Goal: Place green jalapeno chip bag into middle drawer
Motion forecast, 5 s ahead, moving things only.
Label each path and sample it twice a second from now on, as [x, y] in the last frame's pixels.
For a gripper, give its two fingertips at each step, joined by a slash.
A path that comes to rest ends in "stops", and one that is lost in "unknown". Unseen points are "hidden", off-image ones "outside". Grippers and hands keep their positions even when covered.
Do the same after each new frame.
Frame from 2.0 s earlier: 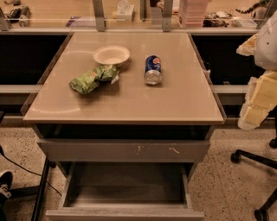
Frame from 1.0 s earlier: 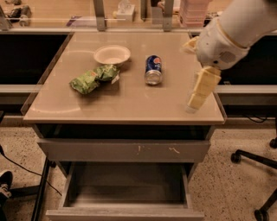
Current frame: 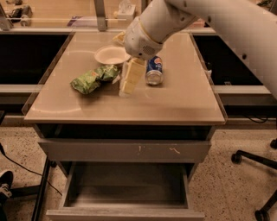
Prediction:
green jalapeno chip bag: [94, 79] [94, 79] [94, 79] [94, 79] [94, 79] [94, 79] [94, 79] [94, 81] [94, 89] stops
robot gripper: [123, 95]/[111, 41] [106, 100]/[92, 49] [90, 111]/[77, 61] [87, 118]/[72, 69] [93, 114]/[76, 66] [103, 111]/[85, 64] [105, 113]/[88, 68] [100, 111]/[85, 74] [91, 106]/[85, 85] [88, 99]/[86, 93] [88, 97]/[86, 93]

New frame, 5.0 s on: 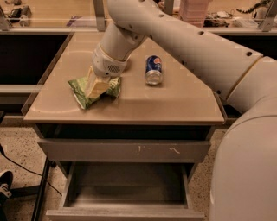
green jalapeno chip bag: [94, 90] [94, 87] [94, 84] [94, 80] [93, 80] [92, 82] [91, 83] [87, 90] [85, 95] stops
robot gripper: [88, 97]/[86, 93] [87, 99]/[83, 88] [87, 101]/[80, 83] [92, 111]/[75, 75] [95, 116]/[75, 76] [93, 117]/[76, 82] [91, 118]/[76, 88] [87, 117]/[76, 95] [84, 116]/[79, 103] [84, 115]/[79, 103] [83, 112]/[79, 102]

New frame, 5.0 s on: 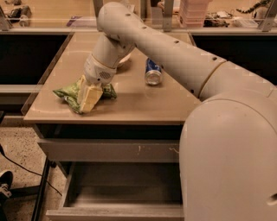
green jalapeno chip bag: [85, 94] [86, 93] [98, 95] [112, 99] [121, 103] [131, 107] [161, 121] [175, 141] [174, 161] [154, 175] [148, 183]
robot gripper: [83, 112]/[79, 102] [81, 106]/[79, 101] [86, 104]/[85, 99] [94, 103]/[94, 98] [103, 106]/[103, 101] [112, 109]/[112, 104] [137, 112]/[137, 107] [158, 121]/[159, 116] [163, 140]/[165, 134] [143, 159]/[145, 155] [137, 169]/[139, 164]

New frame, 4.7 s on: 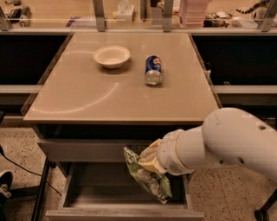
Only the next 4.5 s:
green jalapeno chip bag: [148, 177] [148, 186] [149, 190] [150, 191] [152, 191] [154, 192] [155, 193] [155, 193] [153, 194] [150, 194]
robot gripper: [138, 162]/[139, 158] [137, 172]/[139, 168] [138, 176]/[140, 172] [140, 177]/[142, 173] [143, 178]/[145, 174] [146, 179]/[147, 176] [146, 181]/[148, 178] [146, 181]/[148, 178] [144, 185]/[151, 175] [142, 189]/[153, 172]

